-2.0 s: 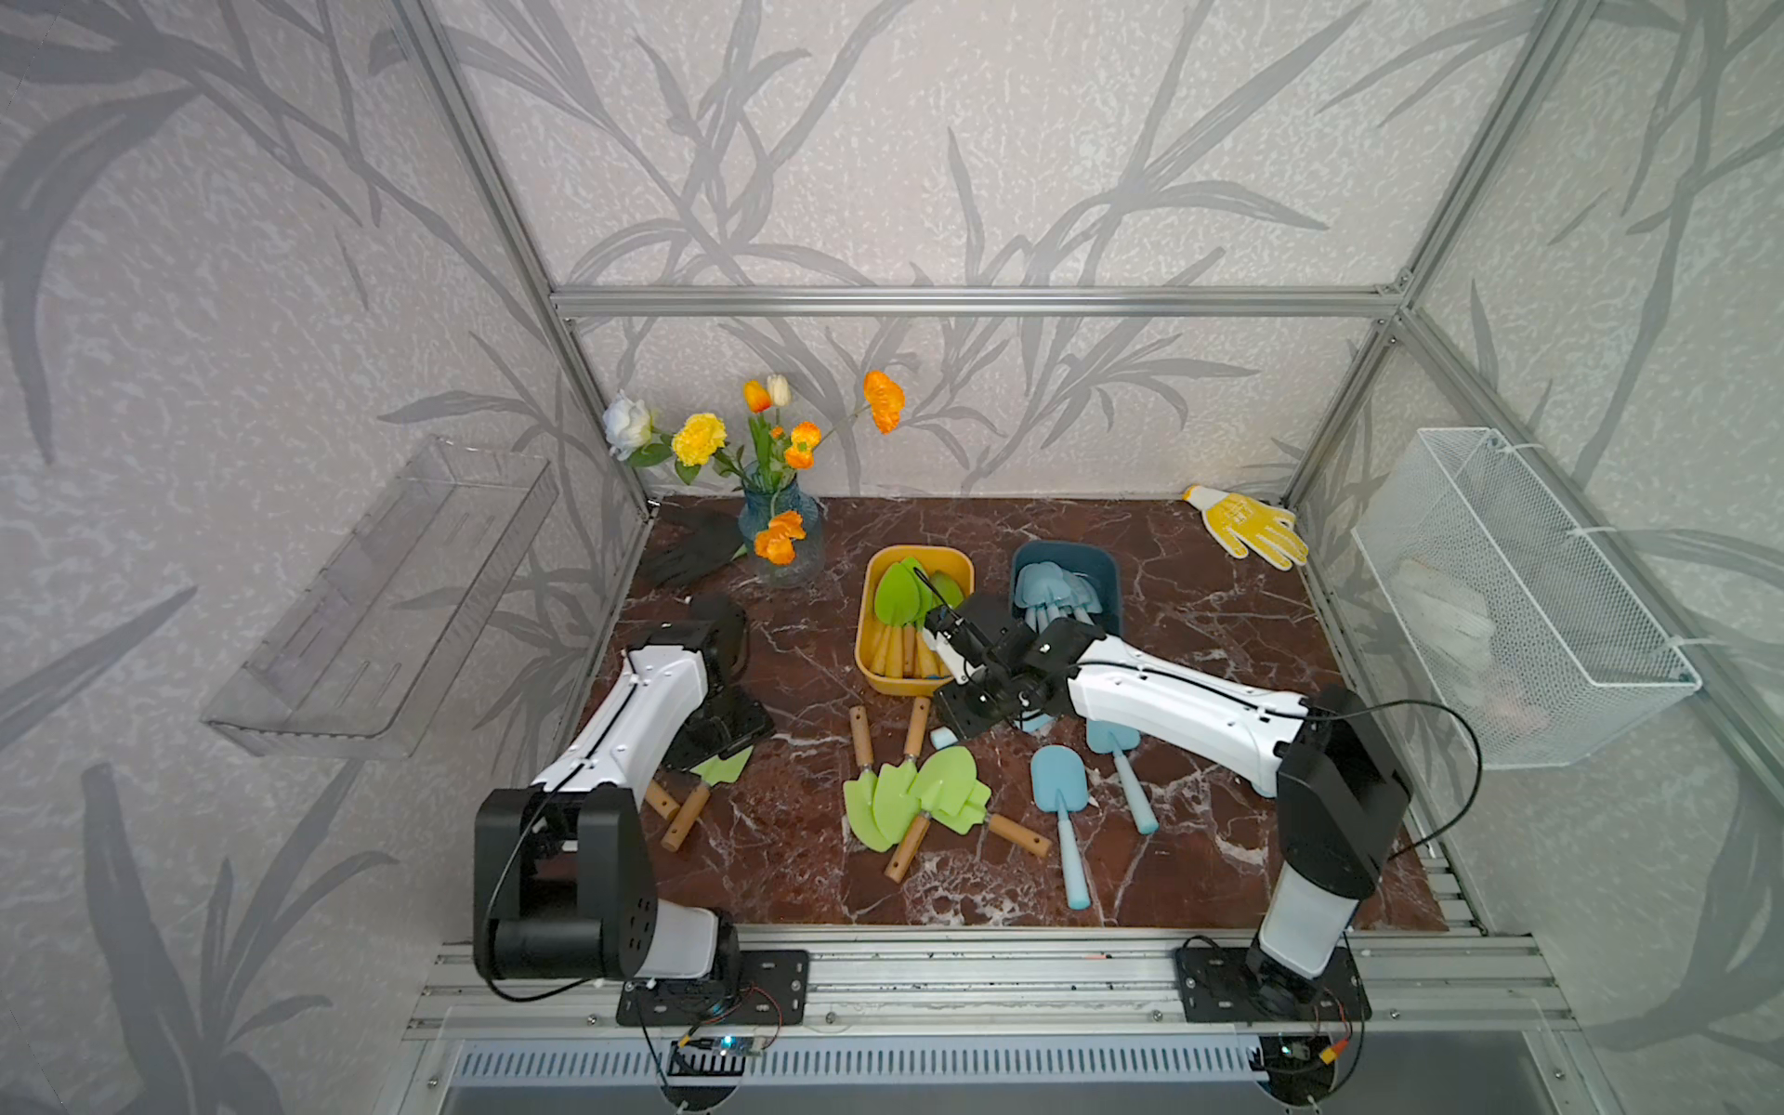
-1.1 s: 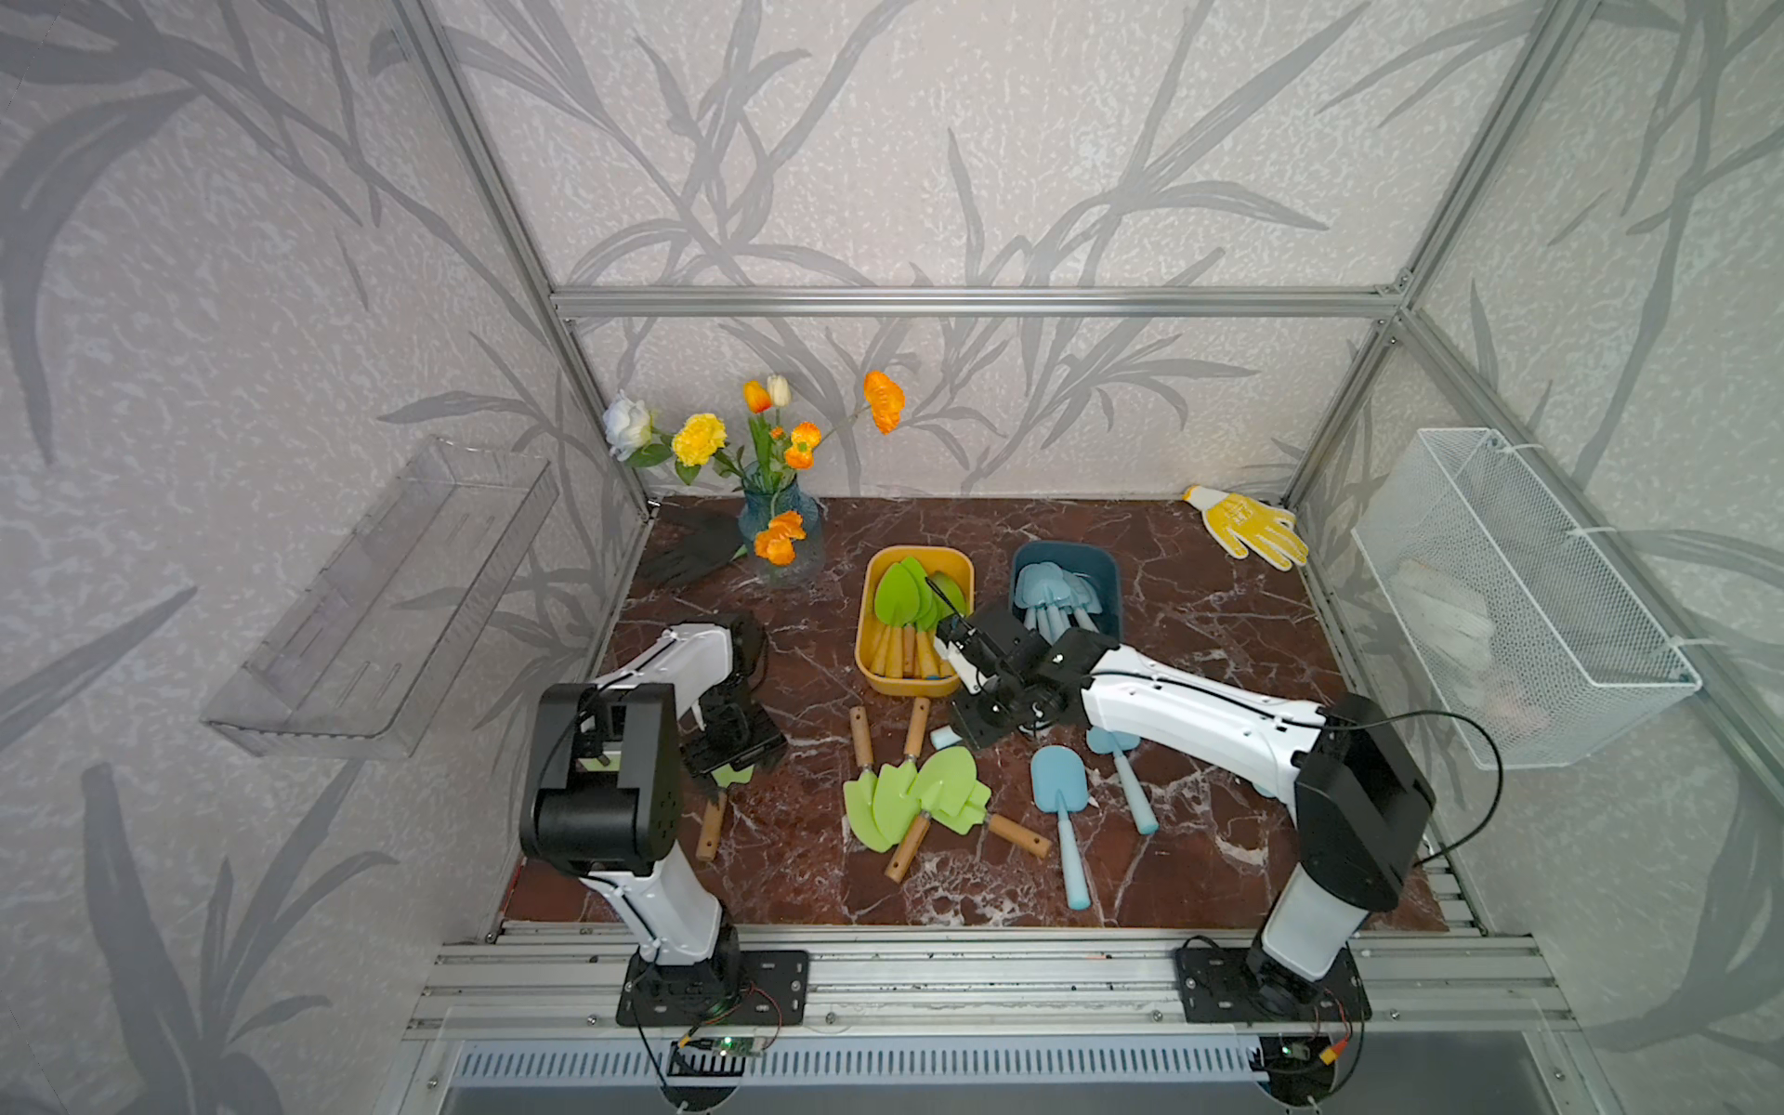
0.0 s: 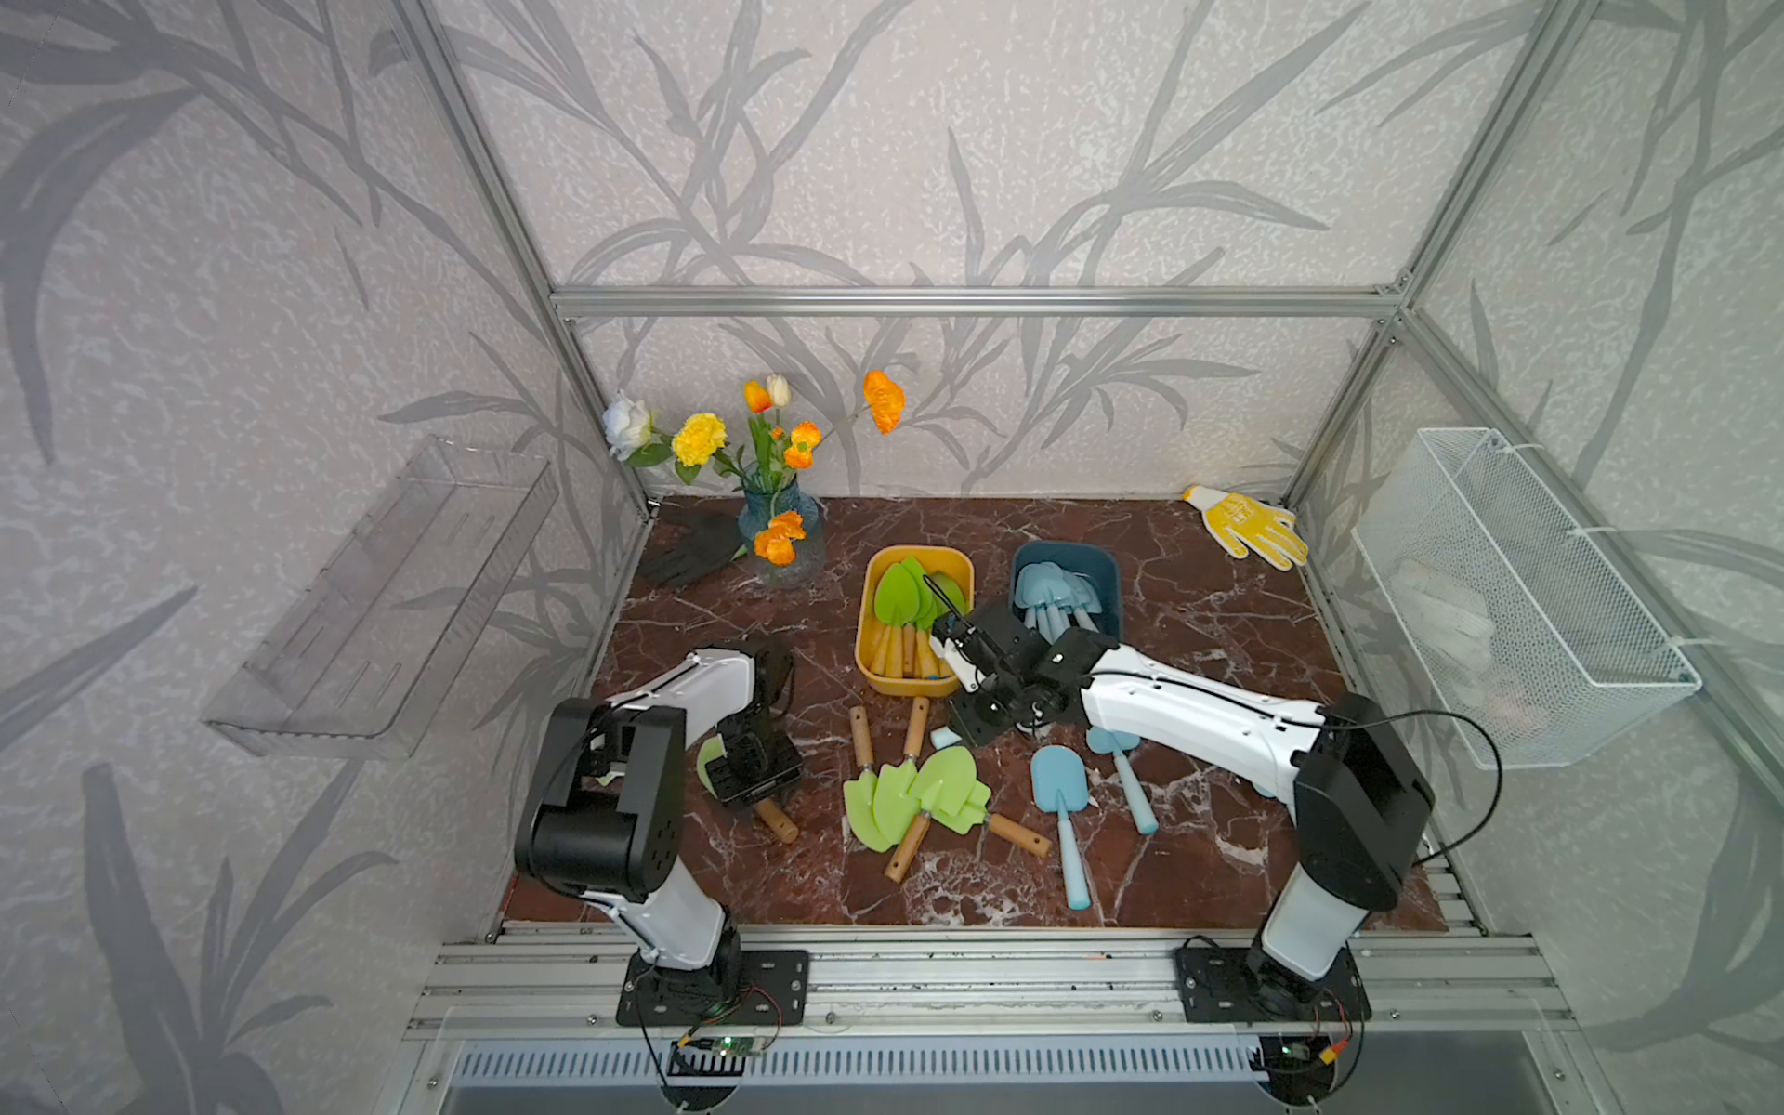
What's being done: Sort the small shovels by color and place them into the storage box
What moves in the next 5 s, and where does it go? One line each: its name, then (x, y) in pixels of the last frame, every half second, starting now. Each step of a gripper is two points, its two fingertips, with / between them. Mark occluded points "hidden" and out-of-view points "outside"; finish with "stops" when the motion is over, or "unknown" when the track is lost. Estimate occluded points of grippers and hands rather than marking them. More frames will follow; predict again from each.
green shovel with wooden handle: (744, 789) (808, 729) (872, 669) (923, 622) stops
light blue shovel: hidden hidden hidden (1291, 808) (1291, 808) (1291, 808) (1291, 808) (1284, 808) (1236, 797) (1193, 786) (1193, 785)
robot's left gripper: (749, 825)/(780, 809) (780, 729)/(791, 724) (893, 629)/(904, 626) (940, 642)/(951, 639) (916, 649)/(960, 640) (902, 670)/(947, 657) (904, 673)/(948, 659) (901, 685)/(945, 671) stops
robot's right gripper: (949, 723)/(973, 708) (952, 715)/(976, 700) (1043, 648)/(1072, 639) (1098, 683)/(1129, 677) (1112, 719)/(1150, 715) (1140, 757)/(1178, 762) (1273, 787)/(1310, 820) (1325, 810)/(1353, 845) (1249, 805)/(1273, 835) (1207, 779)/(1236, 804) (1175, 791)/(1204, 810)

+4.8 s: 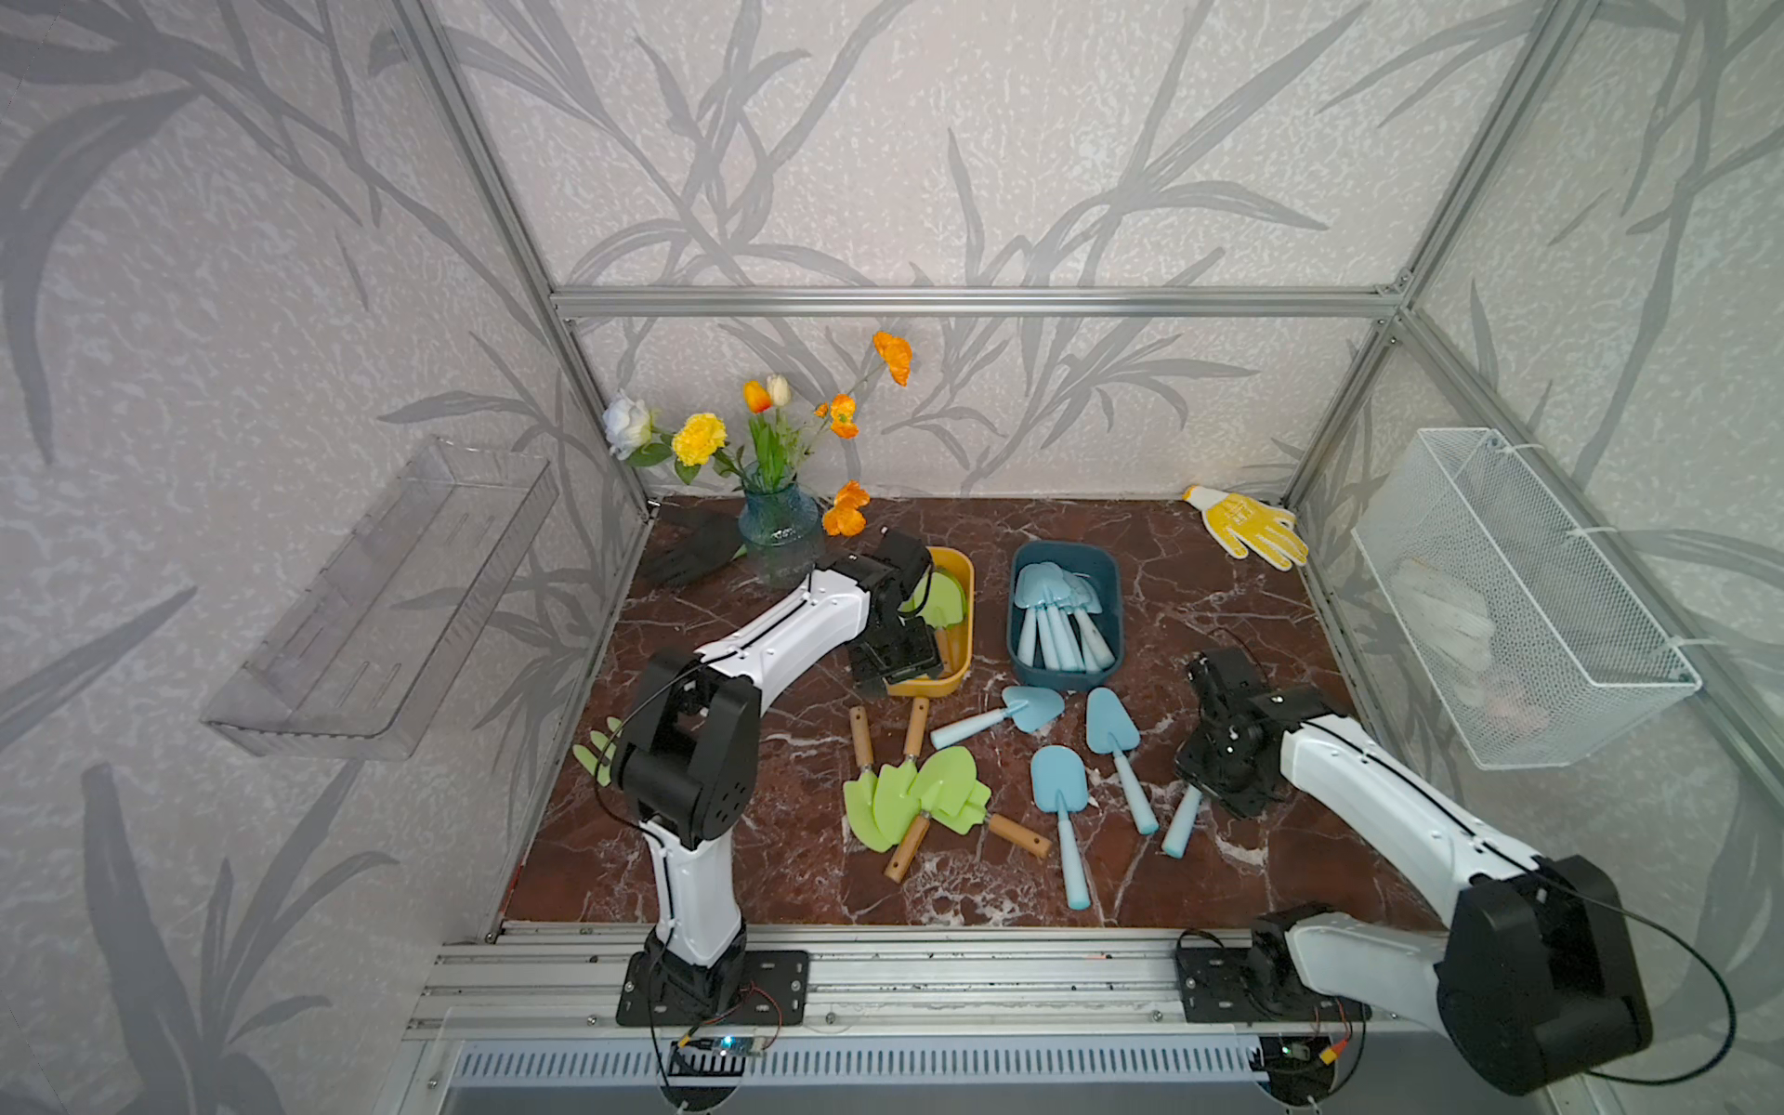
green shovel with wooden handle: (928, 811) (928, 811) (928, 811) (928, 811) (928, 811) (928, 811) (928, 811) (928, 813) (932, 809) (927, 727) (915, 622)
light blue shovel: (1193, 786) (1193, 783) (1132, 602) (1062, 610) stops
robot's left gripper: (890, 690)/(934, 675) (882, 683)/(926, 667) (866, 688)/(911, 671) (861, 692)/(907, 675) (861, 714)/(916, 701) (890, 726)/(947, 725) (881, 784)/(937, 791) (898, 833)/(937, 840) (924, 851)/(928, 852) (935, 770)/(947, 773) (917, 642)/(929, 640)
robot's right gripper: (1190, 778)/(1220, 801) (1185, 809)/(1199, 817) (1121, 627)/(1135, 630) (1055, 626)/(1068, 627) (1059, 631)/(1085, 630) (1090, 619)/(1117, 619) (1100, 653)/(1128, 654) (1097, 655)/(1125, 656) (1107, 670)/(1135, 671) stops

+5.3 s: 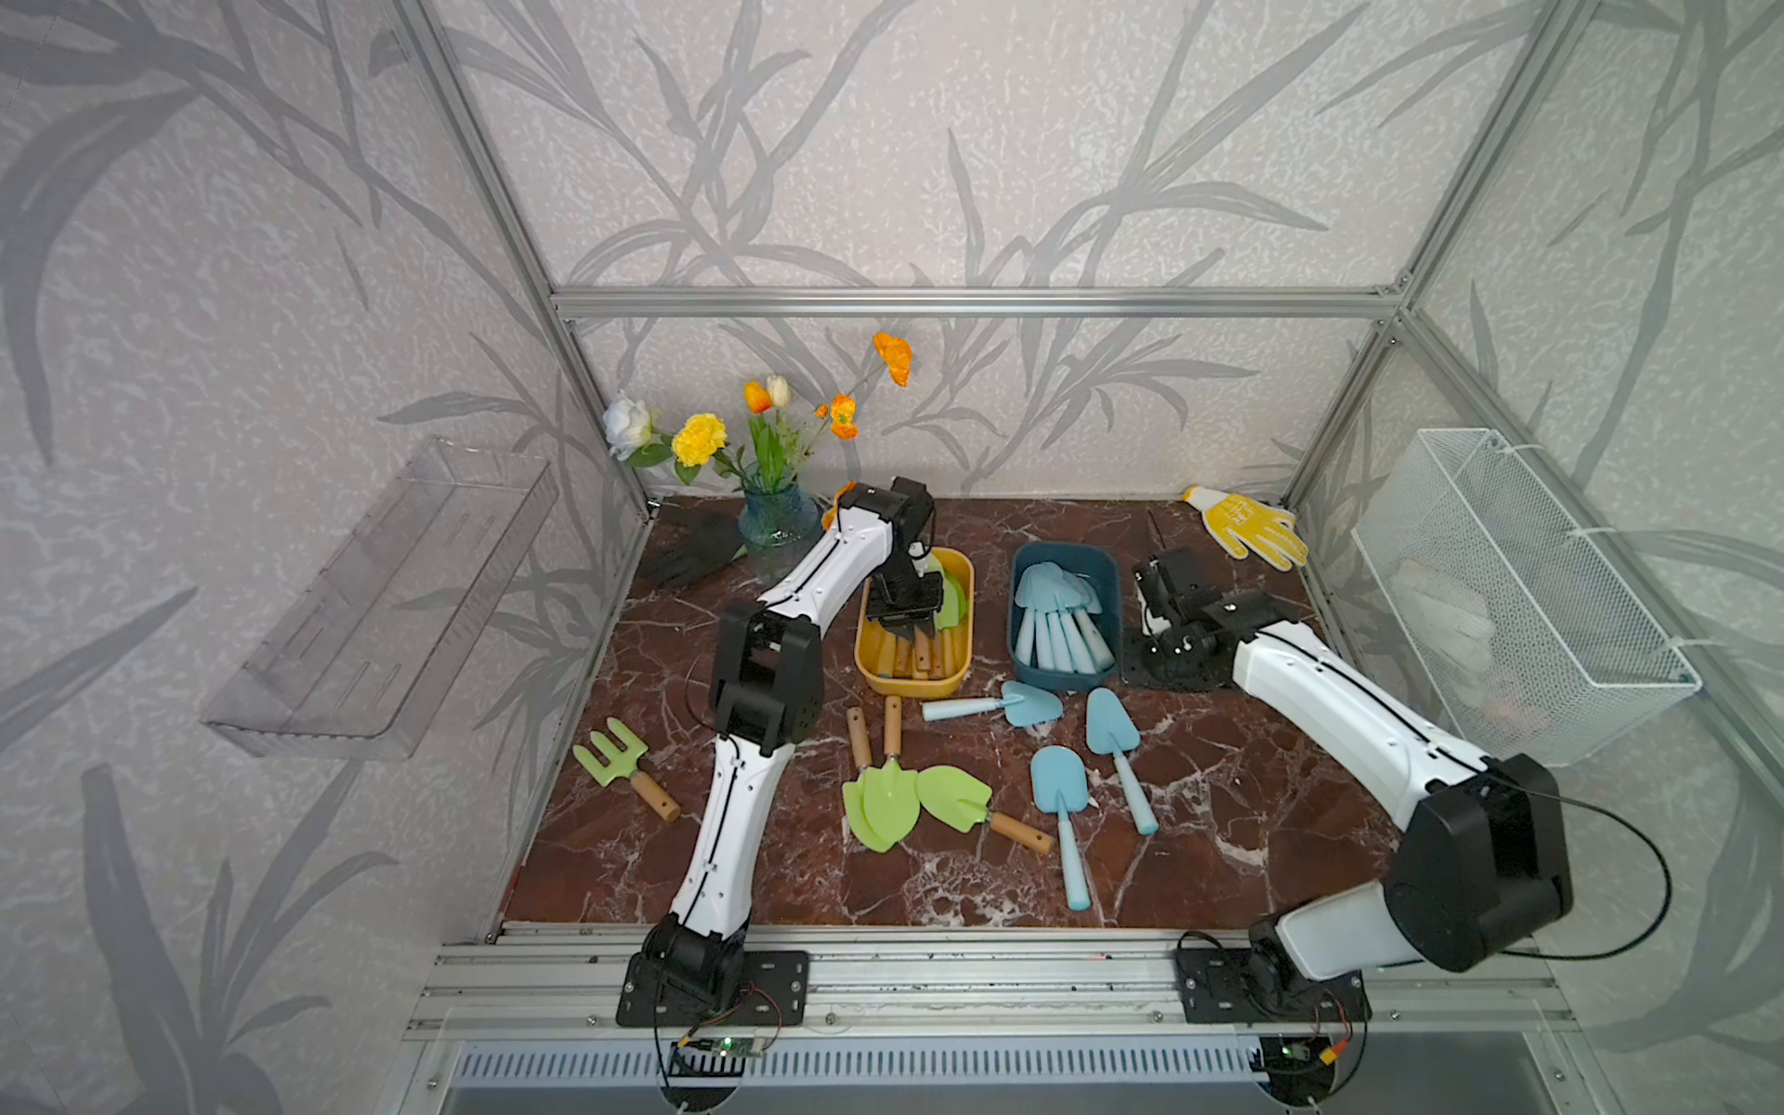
light blue shovel: (998, 708) (998, 708) (998, 708) (998, 708) (998, 708) (996, 710) (995, 713) (1004, 734) (1007, 674) (1020, 613) (1037, 594)
robot's left gripper: (919, 636)/(934, 634) (904, 640)/(943, 633) (899, 663)/(938, 652) (883, 670)/(922, 660) (862, 685)/(903, 675) (856, 691)/(897, 680) (849, 687)/(890, 676) (851, 690)/(892, 678) (852, 691)/(892, 678) (838, 696)/(880, 683) (828, 701)/(873, 689)
robot's right gripper: (1121, 669)/(1151, 672) (1129, 725)/(1163, 729) (1075, 776)/(1109, 773) (987, 726)/(1019, 736) (981, 722)/(1005, 748) (959, 699)/(979, 727) (964, 698)/(982, 724) (1004, 746)/(1014, 755) (964, 693)/(975, 699) (1038, 564)/(1049, 567) (1038, 598)/(1050, 600)

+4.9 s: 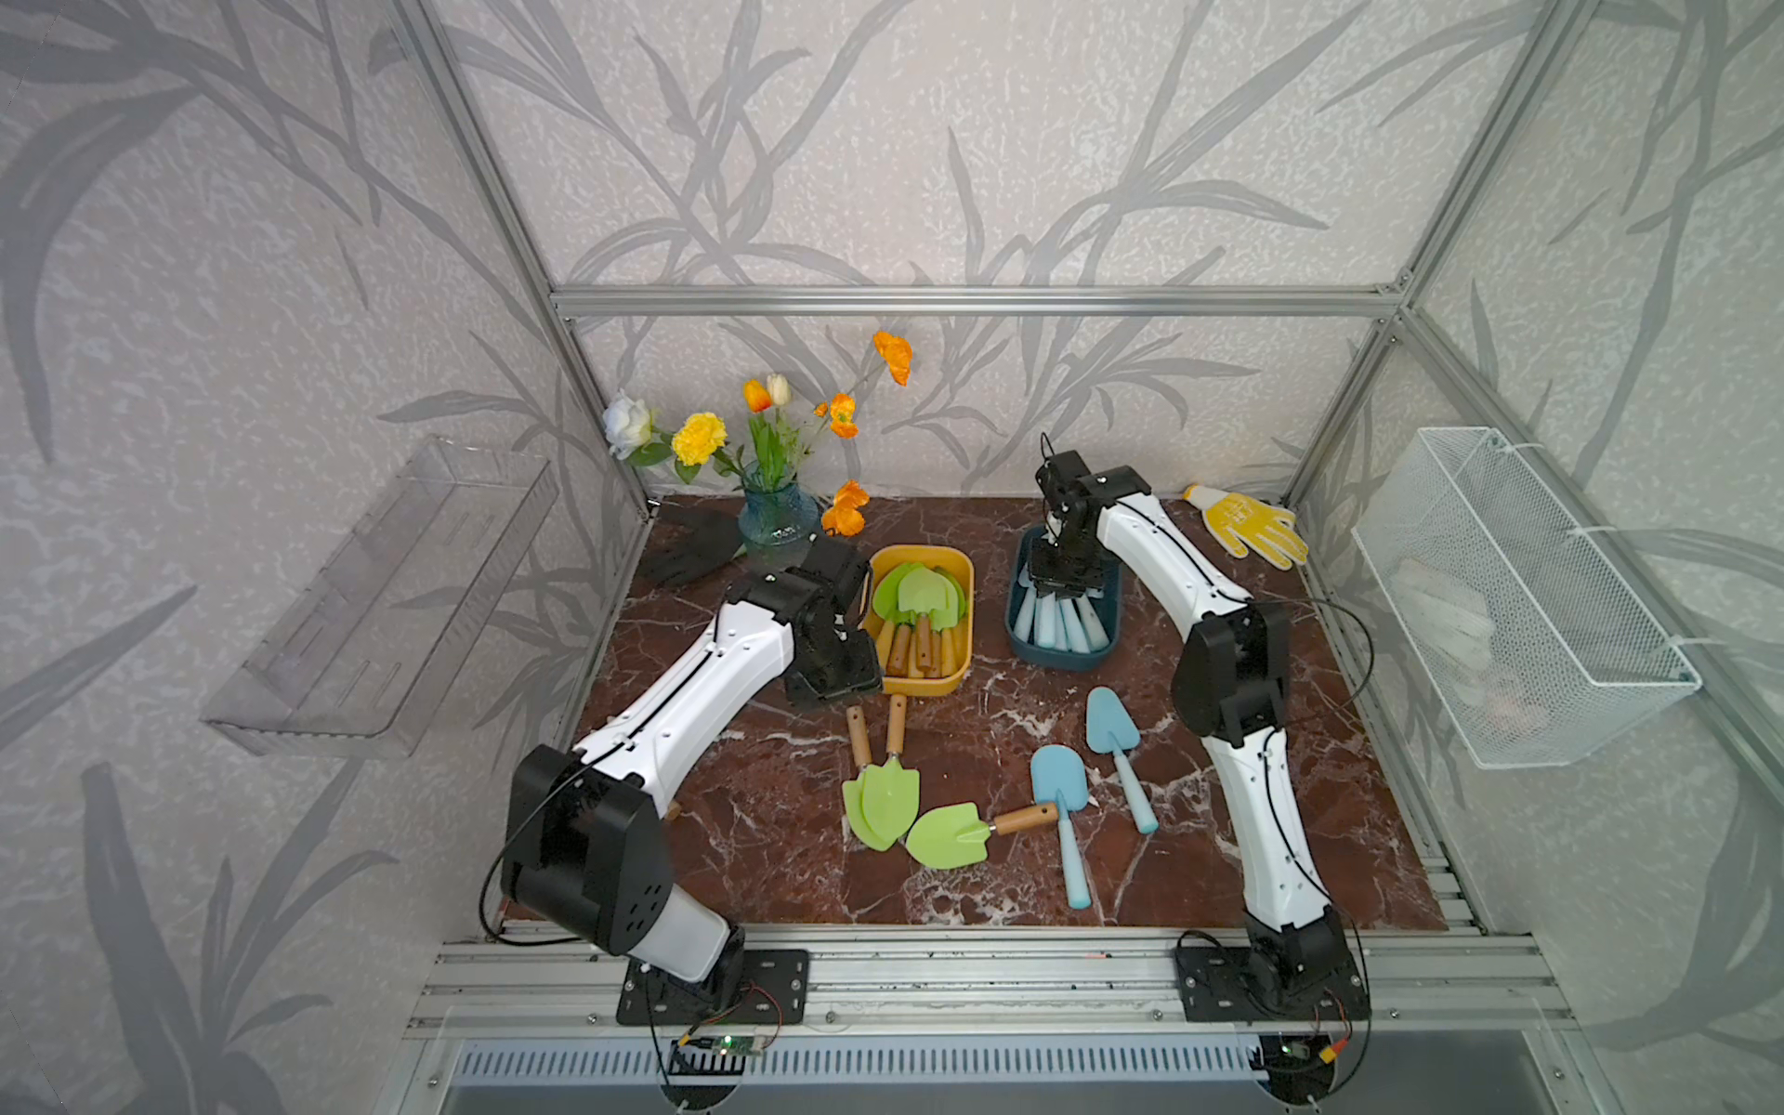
robot's left gripper: (830, 700)/(873, 688) (819, 726)/(869, 714) (813, 754)/(864, 741) (835, 733)/(880, 721) (814, 750)/(852, 739) (780, 817)/(825, 803) (812, 760)/(859, 753) (820, 719)/(871, 735) (801, 697)/(864, 726) (767, 726)/(833, 742) (757, 800)/(826, 805)
robot's right gripper: (1038, 595)/(1049, 596) (1035, 601)/(1057, 606) (1071, 582)/(1096, 586) (1091, 639)/(1116, 642) (1094, 643)/(1119, 646) (1089, 654)/(1114, 657) (1095, 664)/(1120, 669) (1107, 682)/(1132, 688) (1116, 687)/(1142, 692) (1119, 695)/(1145, 701) (1121, 709)/(1148, 715)

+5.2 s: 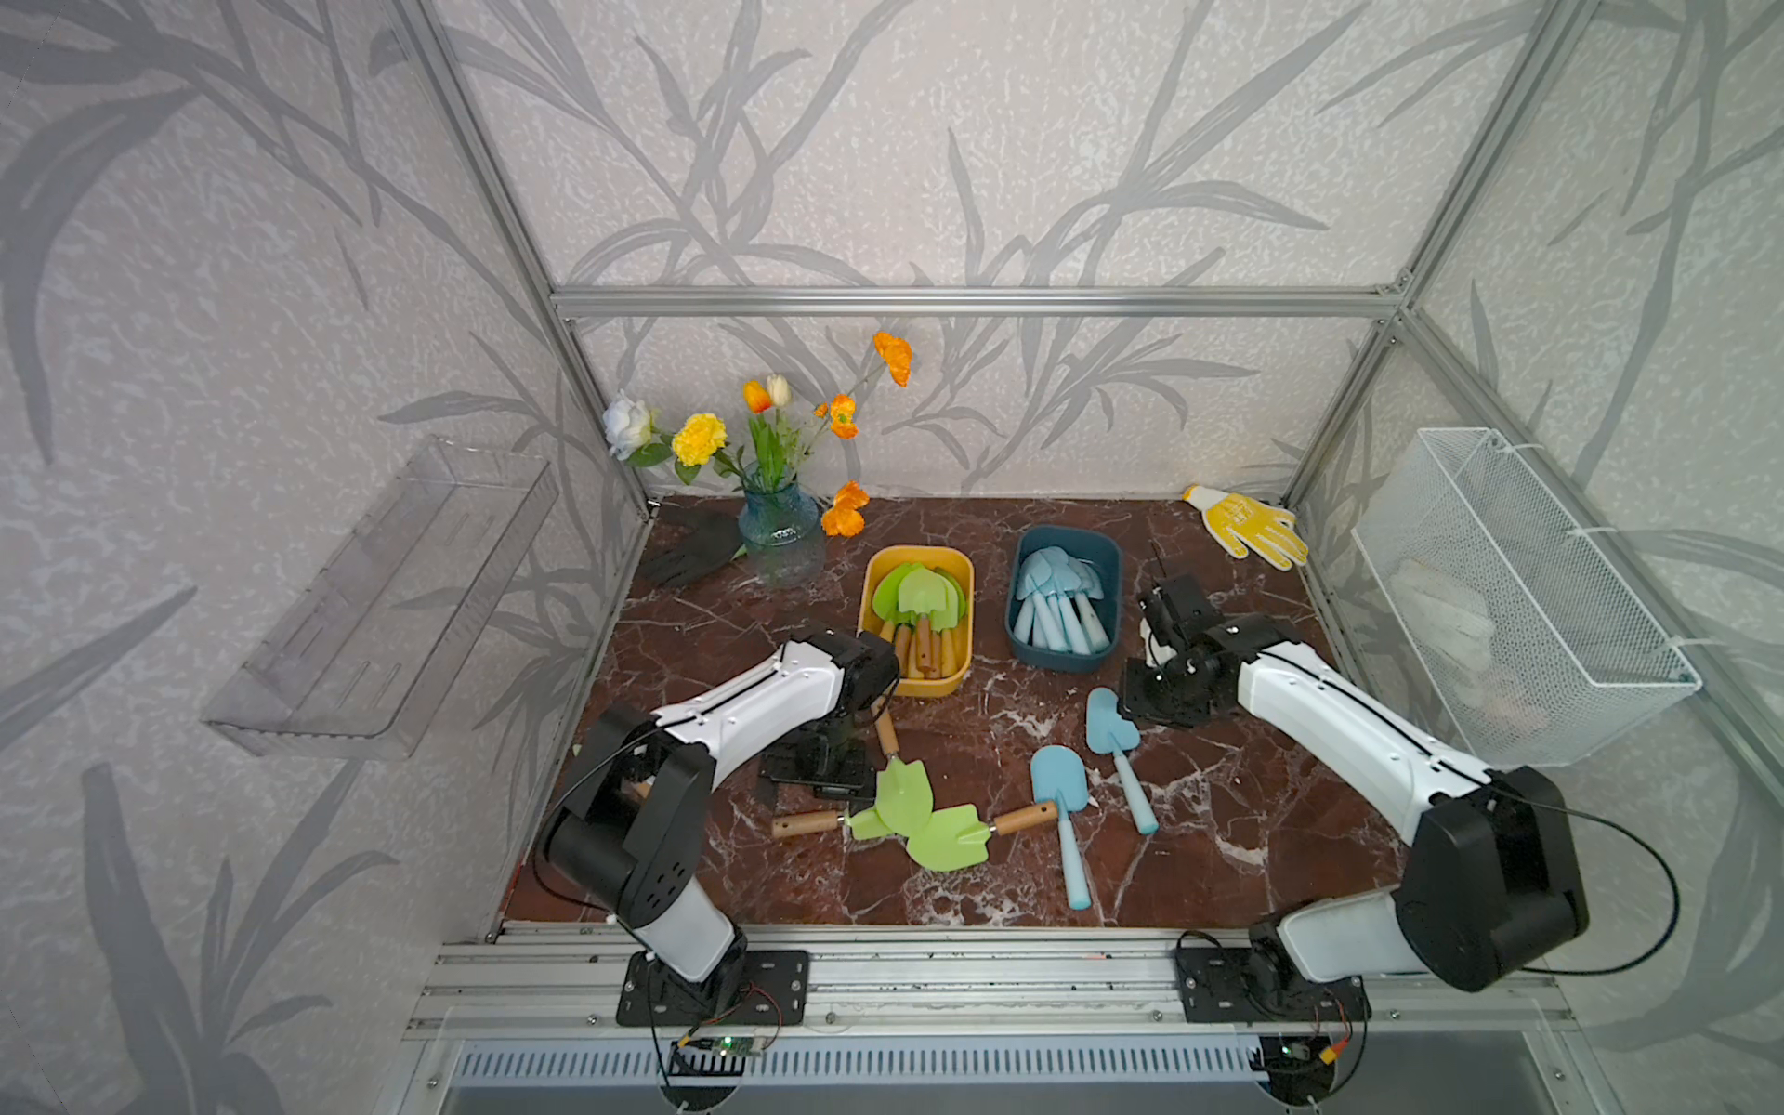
green shovel with wooden handle: (842, 820) (842, 820) (842, 820) (841, 823) (837, 833) (834, 843) (843, 793) (893, 647) (903, 619) stops
robot's left gripper: (775, 809)/(846, 815) (781, 797)/(850, 820) (800, 801)/(865, 829) (806, 821)/(870, 844) (812, 854)/(872, 870) (809, 886)/(841, 891) (818, 840)/(832, 843) (904, 658)/(916, 660) (887, 646)/(910, 647) (895, 638)/(944, 636) (874, 672)/(922, 664)
robot's right gripper: (1119, 708)/(1146, 713) (1115, 706)/(1141, 712) (1120, 711)/(1146, 718) (1124, 714)/(1151, 720) (1128, 726)/(1154, 732) (1124, 723)/(1151, 729) (1119, 710)/(1146, 716) (1123, 690)/(1149, 696) (1155, 698)/(1183, 704) (1146, 729)/(1178, 736) (1113, 786)/(1144, 789)

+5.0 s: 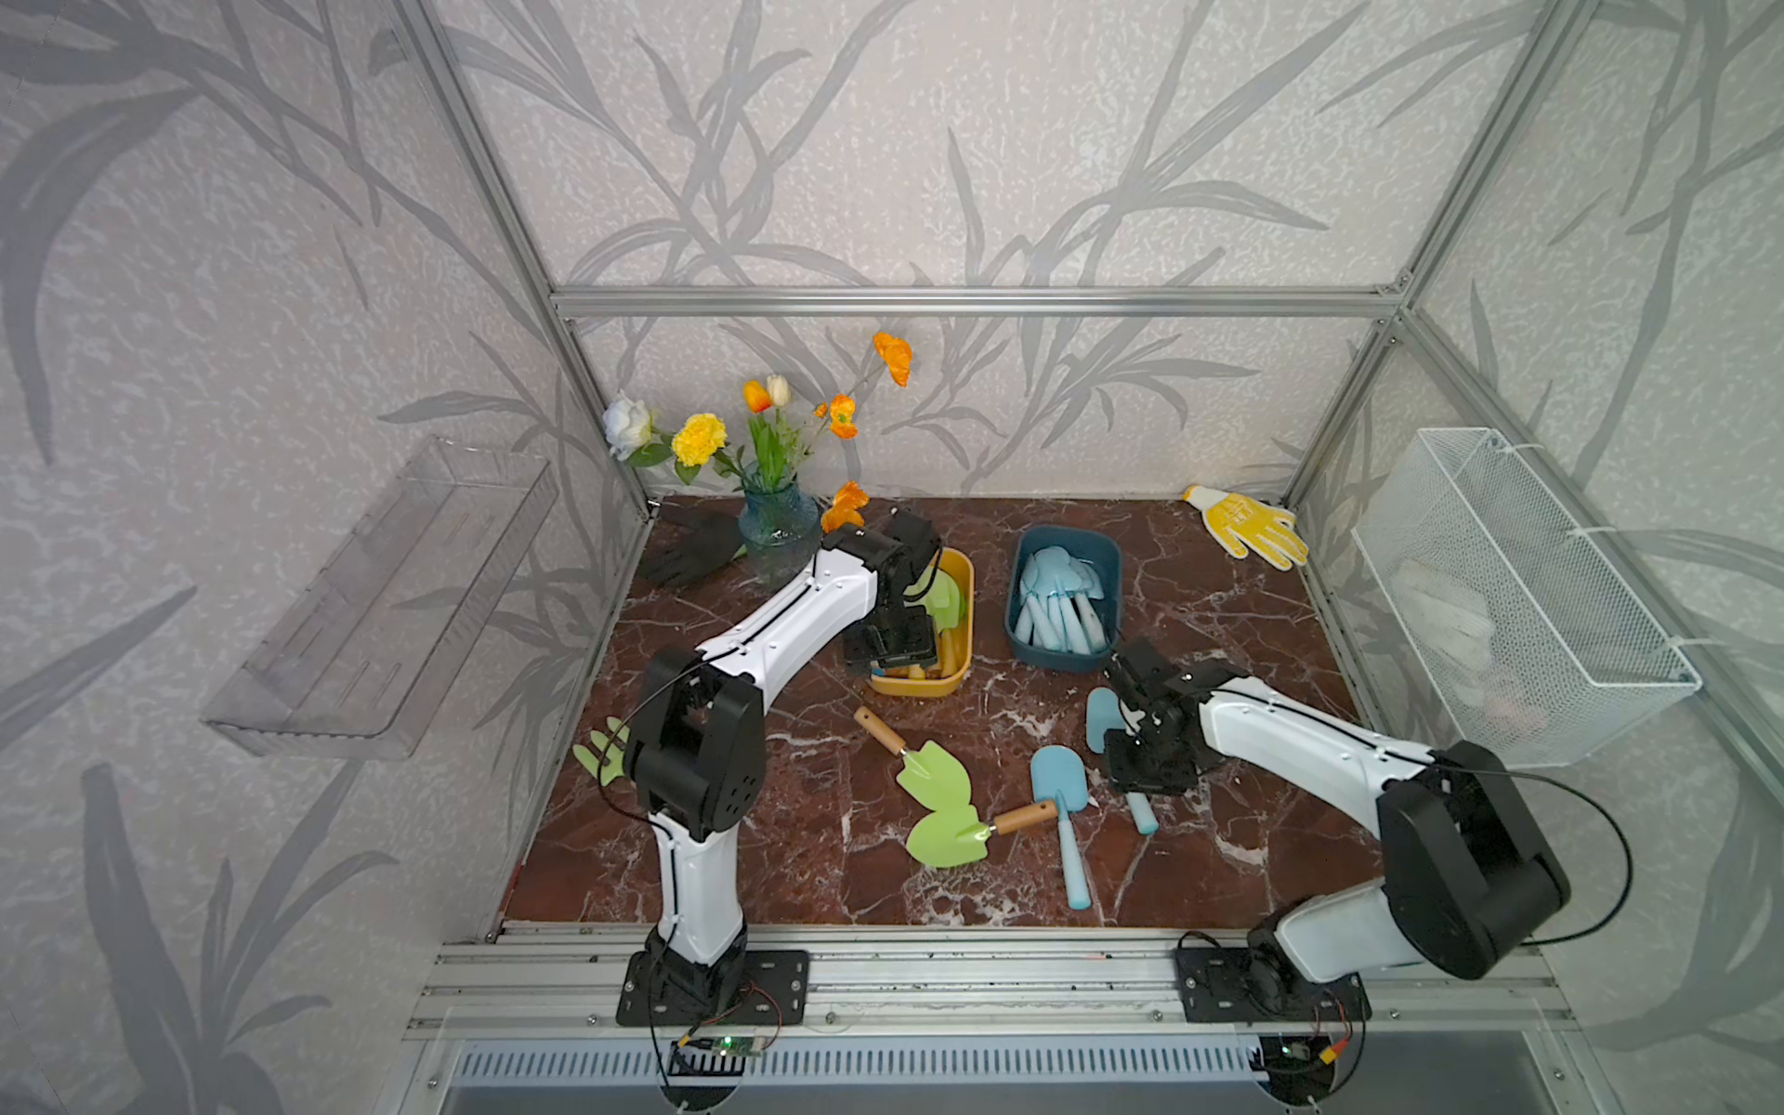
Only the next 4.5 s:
light blue shovel: (1121, 755) (1140, 758) (1127, 668) (1055, 580) (1048, 583) stops
robot's left gripper: (874, 672)/(922, 664) (869, 671)/(917, 663) (856, 685)/(905, 675) (842, 696)/(892, 684) (828, 705)/(880, 693) (826, 713)/(879, 701) (825, 717)/(878, 705) (817, 721)/(870, 709) stops
robot's right gripper: (1113, 786)/(1144, 789) (1136, 798)/(1152, 800) (1139, 669)/(1155, 673) (1049, 622)/(1062, 626) (1047, 621)/(1060, 624) (1059, 621)/(1082, 624) (1080, 580)/(1087, 581) (1069, 598)/(1075, 599) (1045, 610)/(1052, 612) (1089, 583)/(1099, 585)

